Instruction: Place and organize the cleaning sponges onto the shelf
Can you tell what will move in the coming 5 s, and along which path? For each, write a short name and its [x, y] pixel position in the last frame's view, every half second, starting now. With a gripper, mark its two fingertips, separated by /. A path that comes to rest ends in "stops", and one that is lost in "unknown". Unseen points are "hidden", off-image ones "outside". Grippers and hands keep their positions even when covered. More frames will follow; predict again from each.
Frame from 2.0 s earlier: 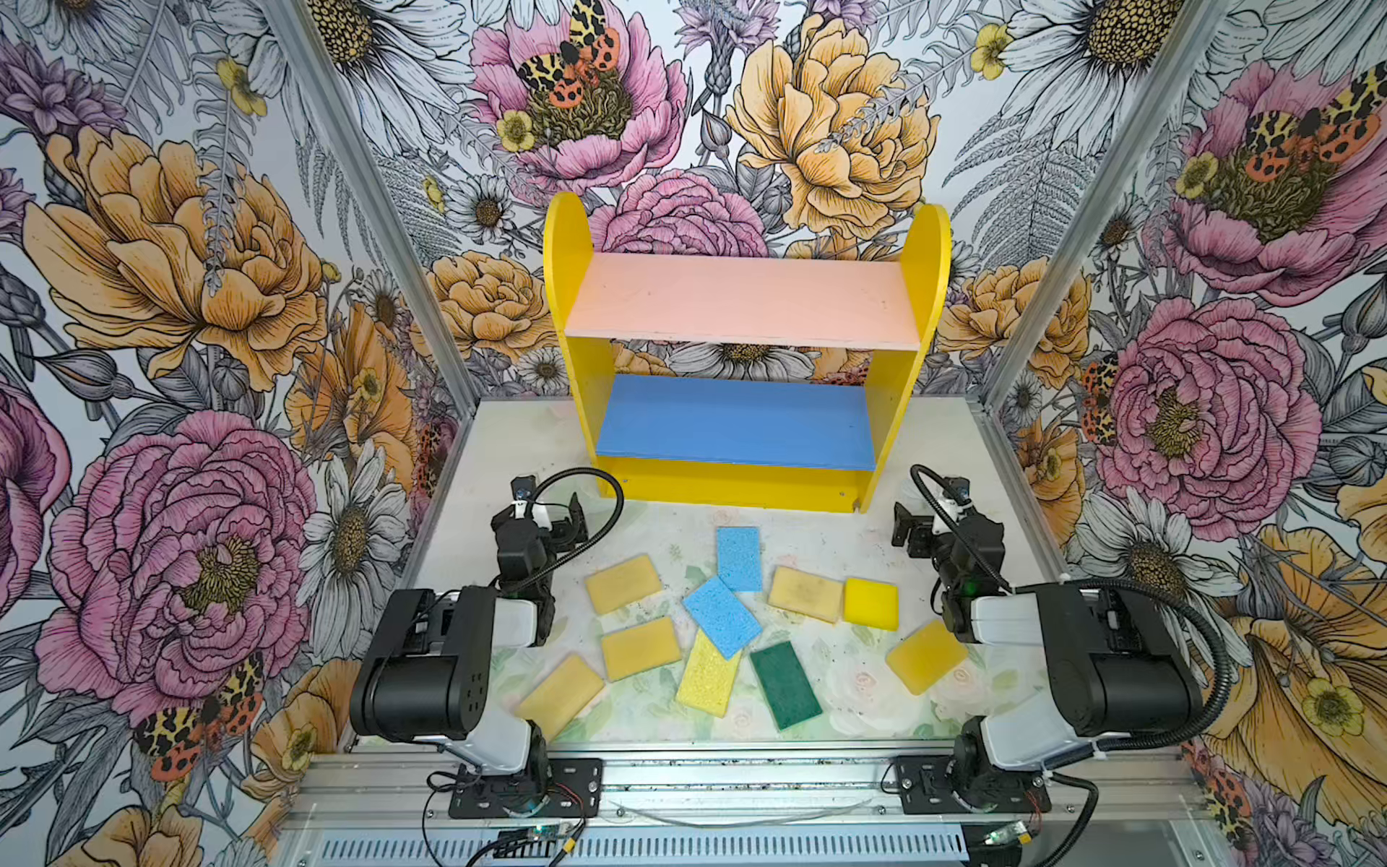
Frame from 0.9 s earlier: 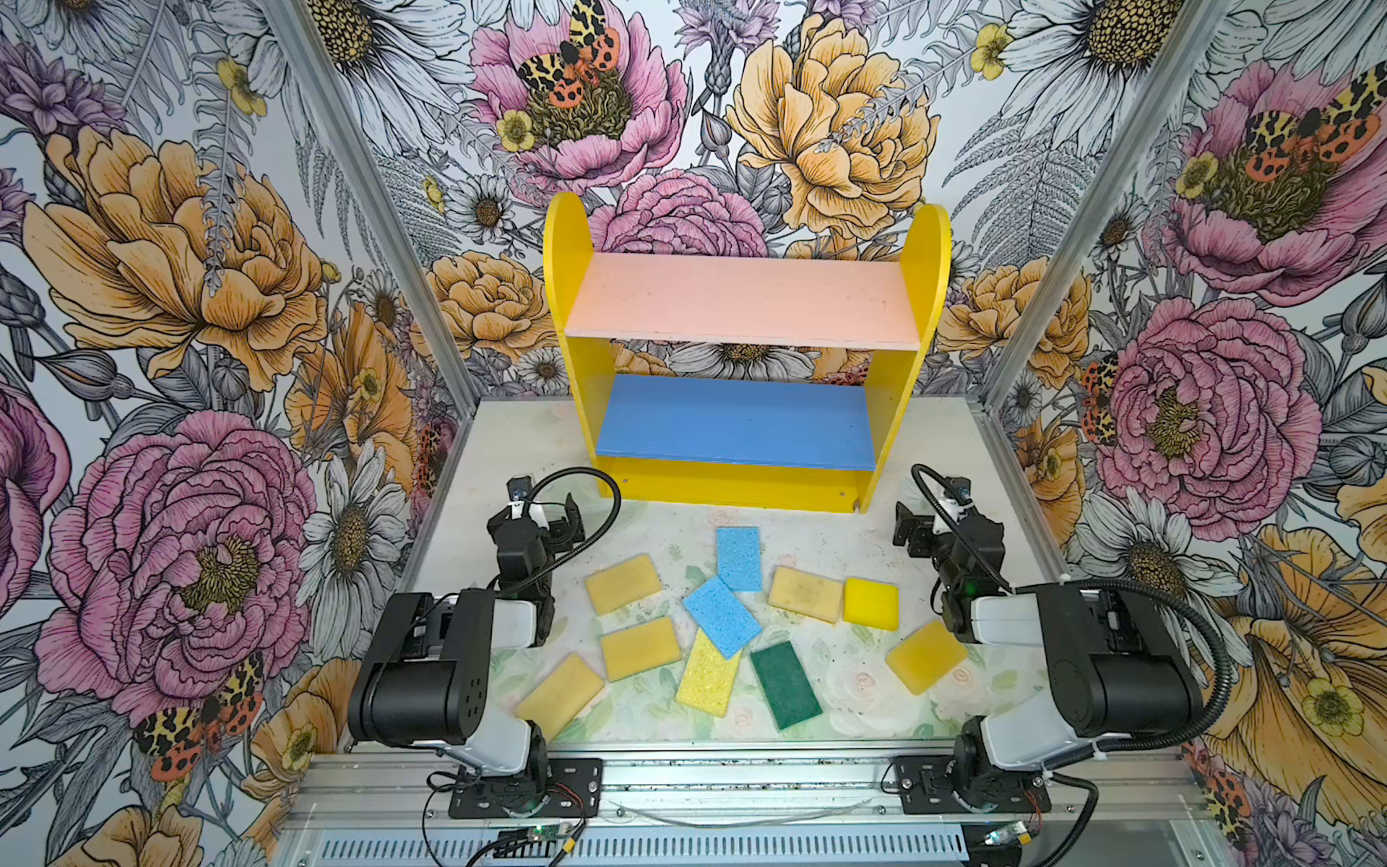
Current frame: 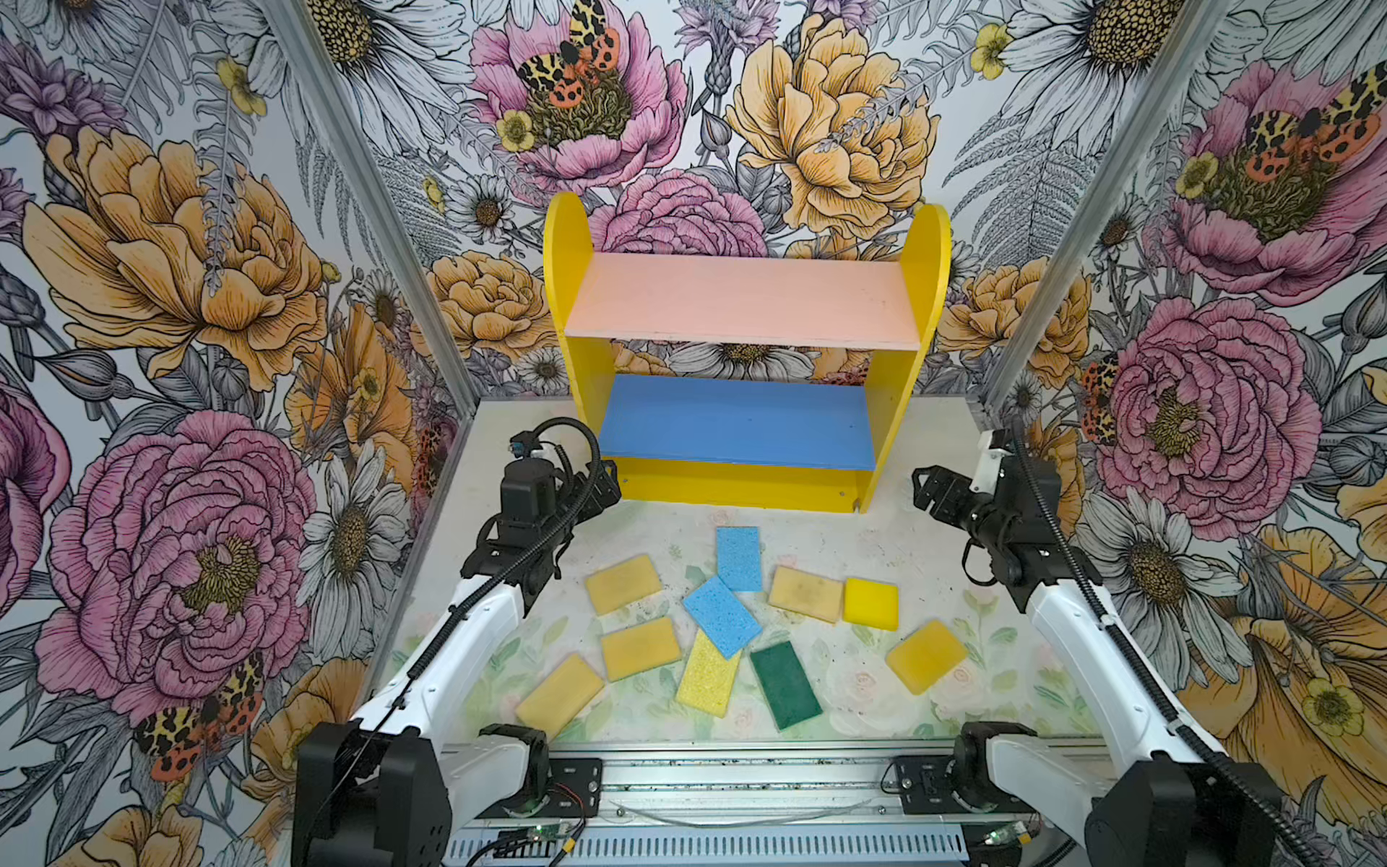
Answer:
robot's left gripper: [570, 488]/[615, 465] [653, 527]/[694, 510] [660, 554]/[701, 539] [649, 559]/[690, 544] [631, 570]/[670, 551] [626, 576]/[663, 556] stops
robot's right gripper: [913, 474]/[957, 491] [851, 521]/[898, 537] [810, 540]/[857, 546] [772, 549]/[817, 553] [744, 544]/[788, 545] [737, 553]/[777, 554] [741, 556]/[771, 558] [736, 555]/[761, 557] [743, 554]/[759, 556] stops

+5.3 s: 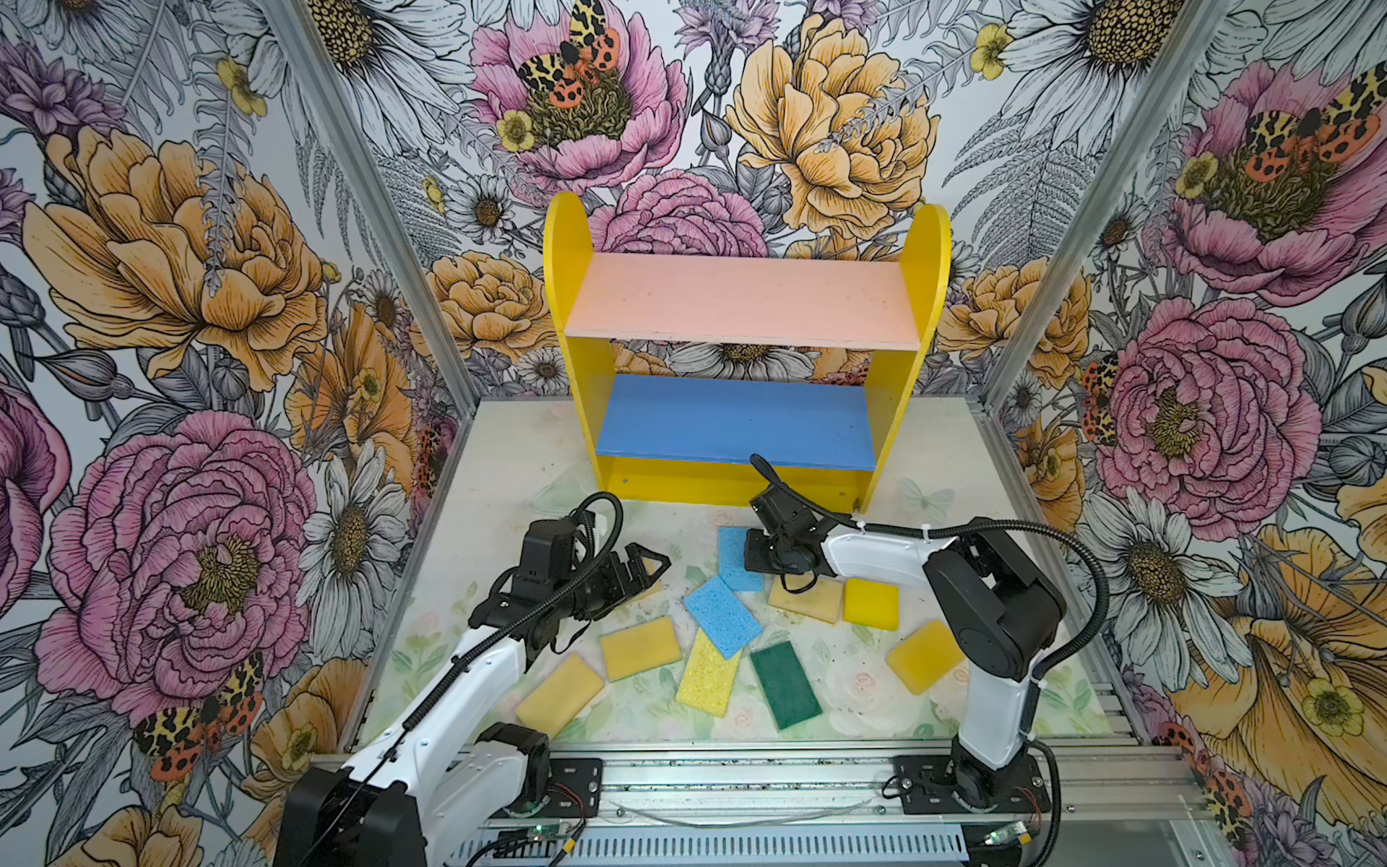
blue sponge: [741, 557] [752, 542] [763, 525] [743, 529] [717, 538] [712, 531] [706, 525] [697, 508] [670, 445] [644, 381] [613, 329]
robot's left gripper: [633, 586]/[668, 562] [635, 584]/[670, 560] [645, 571]/[678, 548] [683, 551]/[708, 534] [702, 541]/[714, 531] [704, 523]/[706, 522] [697, 516]/[698, 515] [695, 516]/[698, 512] [624, 502]/[638, 494] [599, 537]/[624, 524] [579, 555]/[613, 540]
robot's right gripper: [752, 555]/[757, 555] [767, 532]/[767, 532] [776, 521]/[776, 522] [754, 524]/[755, 524] [730, 530]/[731, 530] [731, 525]/[746, 527] [729, 544]/[744, 546] [728, 546]/[730, 546] [721, 473]/[722, 473] [667, 416]/[668, 416] [635, 367]/[636, 367]

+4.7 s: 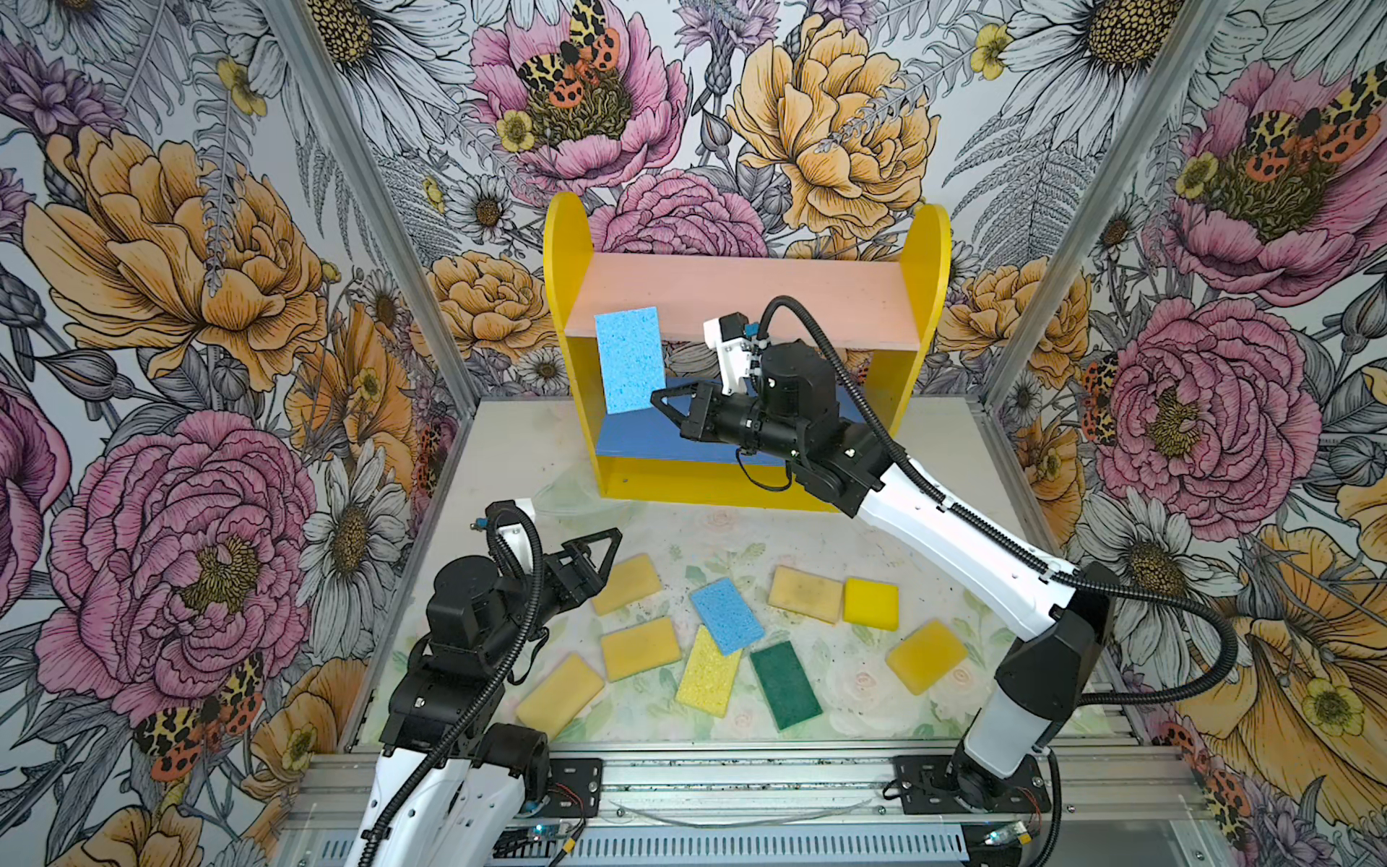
blue sponge: [631, 360] [608, 317] [606, 295] [621, 286] [628, 293] [641, 301] stops
robot's left gripper: [589, 548]/[619, 533] [575, 560]/[611, 545] [570, 567]/[609, 553] [567, 564]/[608, 550] [566, 565]/[607, 551] [562, 559]/[604, 545] [562, 557]/[604, 543] [552, 537]/[599, 516] [540, 486]/[589, 462] [541, 456]/[590, 442] [545, 426]/[591, 421]
robot's right gripper: [655, 394]/[656, 394] [624, 350]/[625, 351] [623, 330]/[624, 330] [630, 312]/[634, 314] [623, 298]/[642, 312] [638, 303]/[665, 321] [647, 312]/[680, 332] [714, 412]/[754, 425] [857, 455]/[902, 467] [881, 432]/[915, 442] [879, 415]/[904, 421]

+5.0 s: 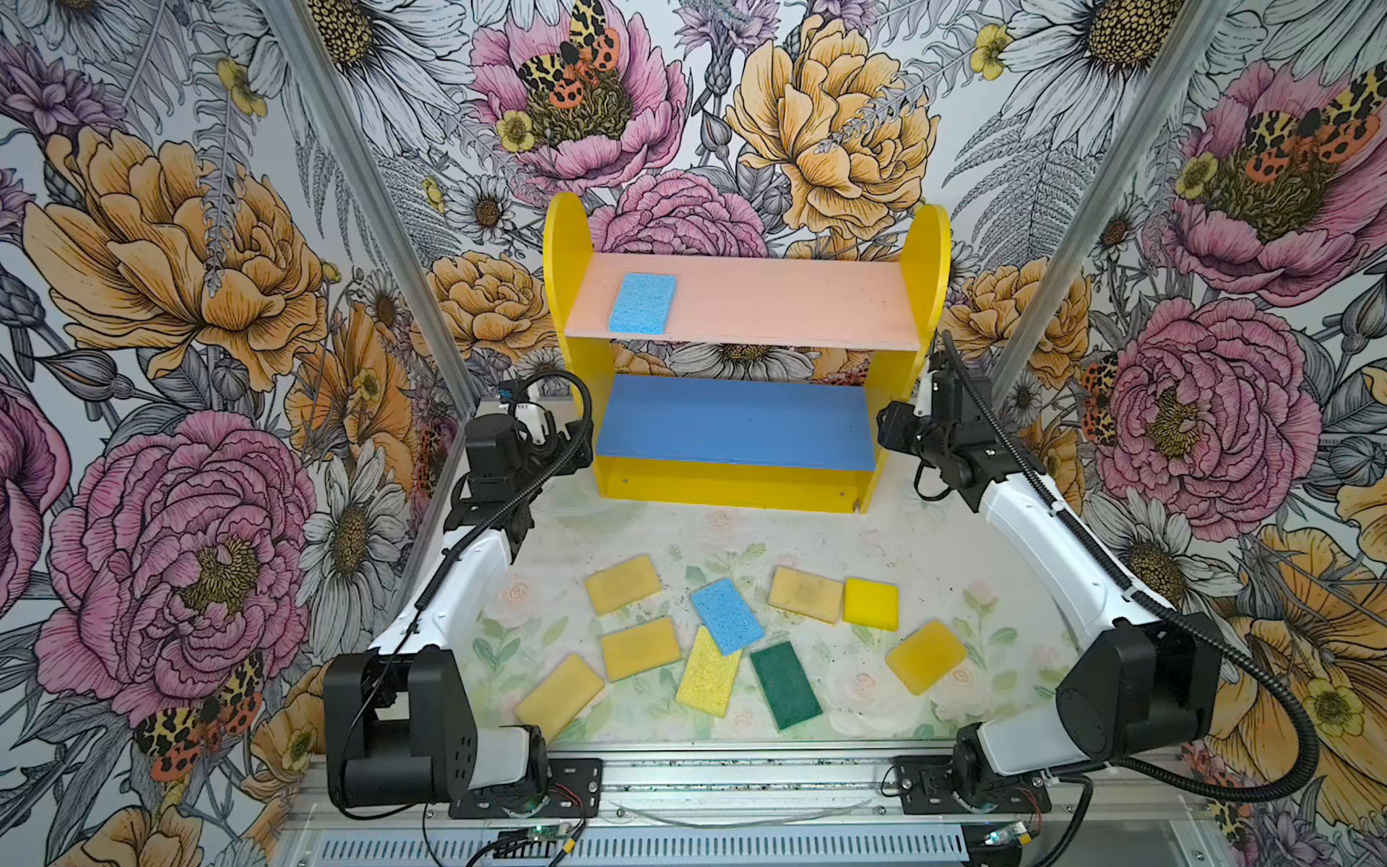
blue sponge: [641, 303] [641, 303] [641, 303] [648, 308] [663, 326] [670, 347] [672, 352] stops
yellow shelf with pink and blue boards: [741, 368] [741, 368] [741, 368] [749, 373] [767, 389] [777, 405] stops
robot's left gripper: [545, 426]/[591, 421] [571, 408]/[598, 409] [581, 407]/[587, 408] [585, 412]/[591, 412] [599, 433]/[605, 434] [603, 466]/[609, 466] [594, 463]/[650, 476] [590, 495]/[638, 505] [616, 475]/[658, 482] [583, 514]/[635, 517] [568, 524]/[623, 530]
robot's right gripper: [879, 415]/[904, 421] [884, 411]/[897, 414] [886, 410]/[898, 413] [889, 412]/[902, 415] [915, 433]/[927, 437] [932, 457]/[945, 462] [920, 446]/[958, 458] [873, 458]/[897, 461] [780, 381]/[801, 389] [698, 334]/[725, 346] [678, 344]/[711, 354]

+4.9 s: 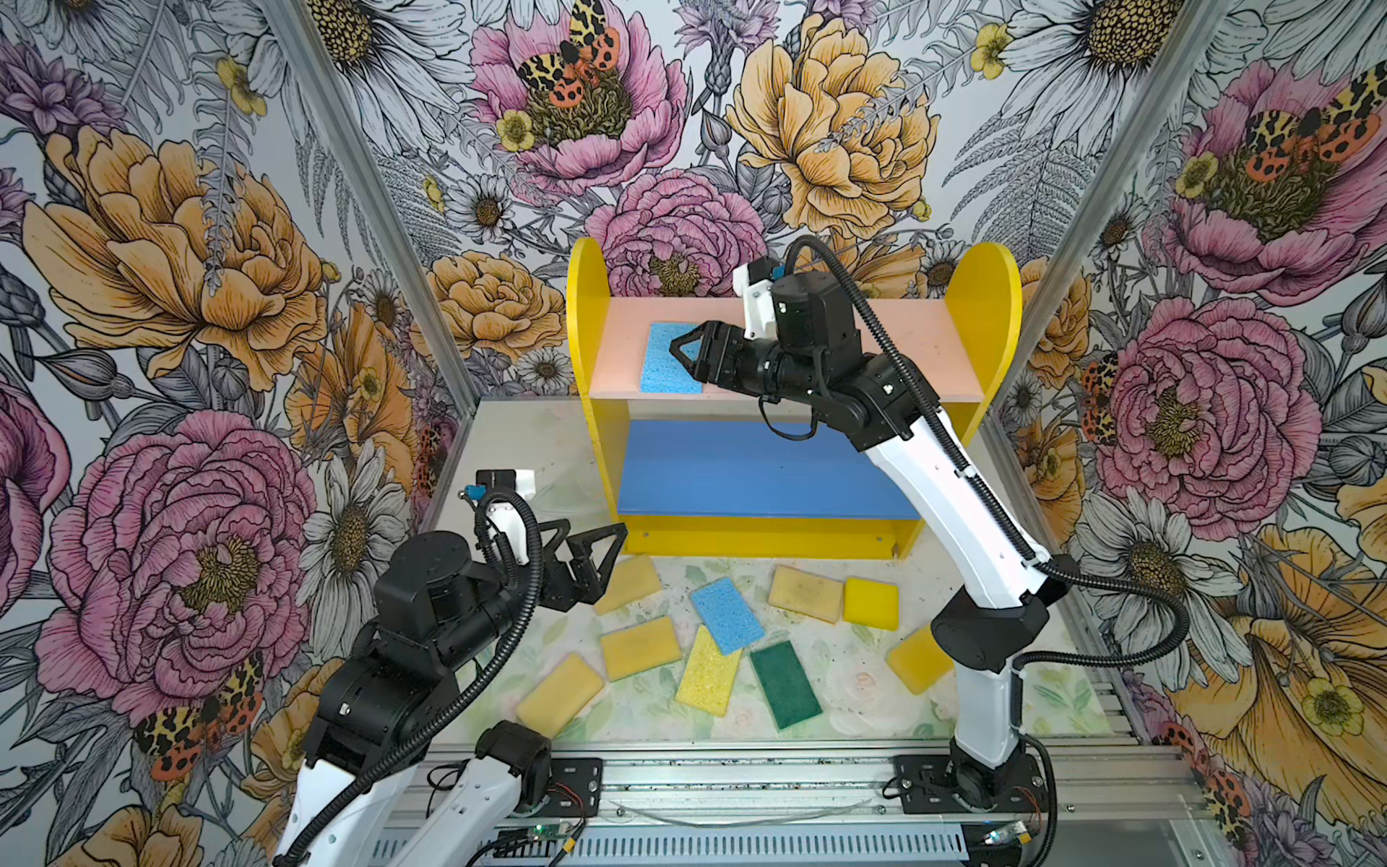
blue sponge: [674, 358] [674, 358] [657, 355] [644, 355] [631, 354] stops
robot's left gripper: [570, 523]/[624, 528] [563, 529]/[618, 536] [555, 527]/[611, 536] [548, 532]/[604, 542] [542, 534]/[599, 543] [544, 534]/[600, 541] [591, 557]/[636, 544] [647, 613]/[685, 589] [667, 617]/[700, 590] [663, 612]/[693, 584] [661, 611]/[690, 583]
robot's right gripper: [676, 344]/[708, 354] [683, 342]/[715, 354] [656, 340]/[687, 354] [642, 333]/[673, 347] [626, 333]/[657, 347] [628, 341]/[663, 349] [660, 425]/[697, 414] [774, 581]/[807, 570] [734, 631]/[766, 625] [731, 617]/[757, 614] [740, 625]/[760, 624]

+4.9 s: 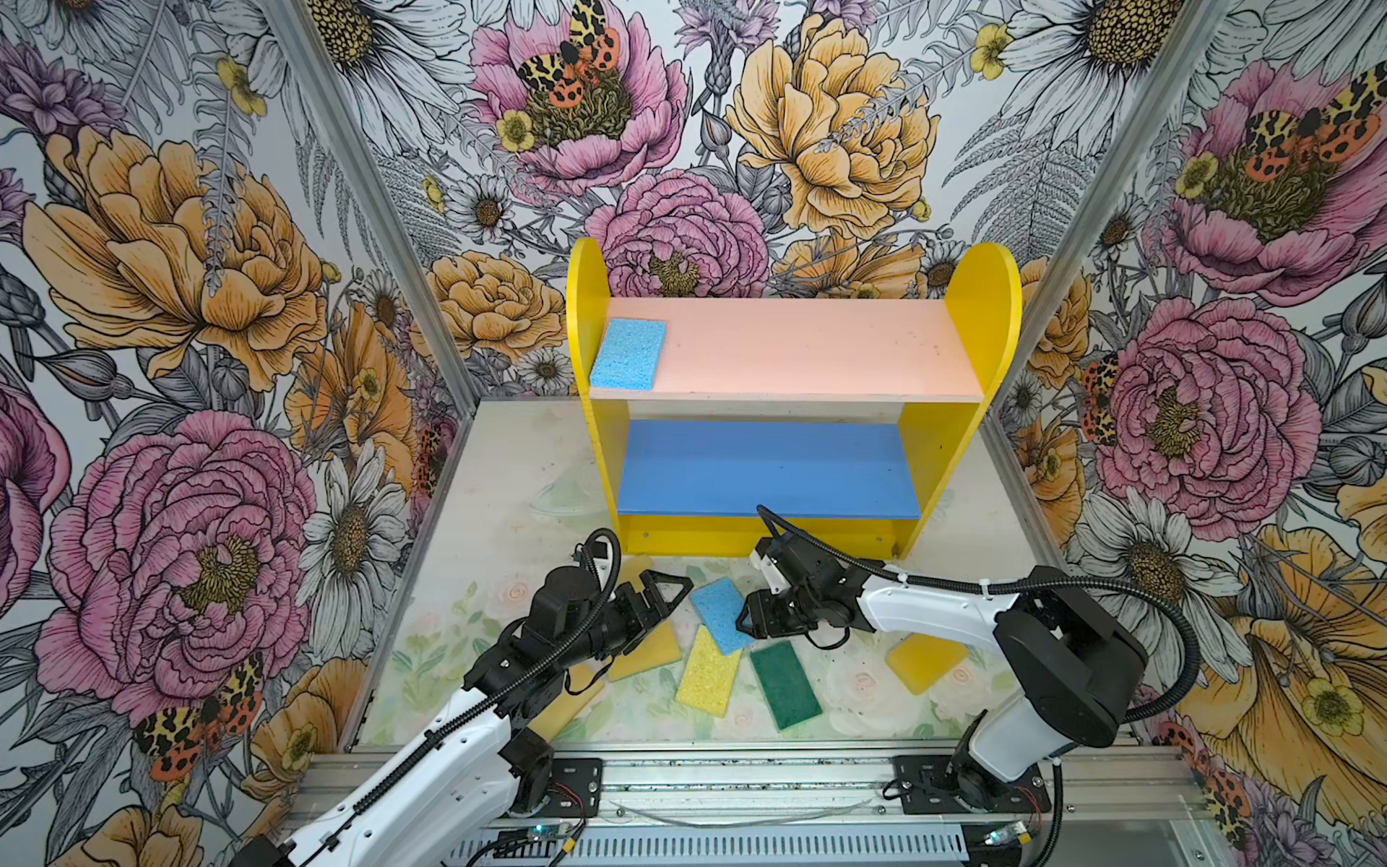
blue sponge: [726, 616] [726, 607] [726, 598] [719, 591] [709, 585] [705, 574] [703, 560] [706, 542] [709, 523] [709, 488] [703, 428]
robot's left gripper: [661, 611]/[690, 583] [661, 612]/[689, 583] [666, 611]/[695, 582] [679, 596]/[701, 570] [693, 582]/[708, 562] [703, 559]/[704, 558] [704, 547]/[704, 546] [695, 550]/[706, 538] [660, 553]/[680, 541] [617, 555]/[630, 534] [610, 562]/[629, 536]
robot's right gripper: [738, 625]/[761, 624] [748, 624]/[751, 624] [751, 605]/[751, 605] [749, 596]/[749, 596] [736, 593]/[737, 593] [725, 586]/[739, 589] [722, 585]/[729, 587] [732, 585]/[733, 585] [740, 544]/[740, 544] [740, 532]/[741, 532] [729, 431]/[729, 431]

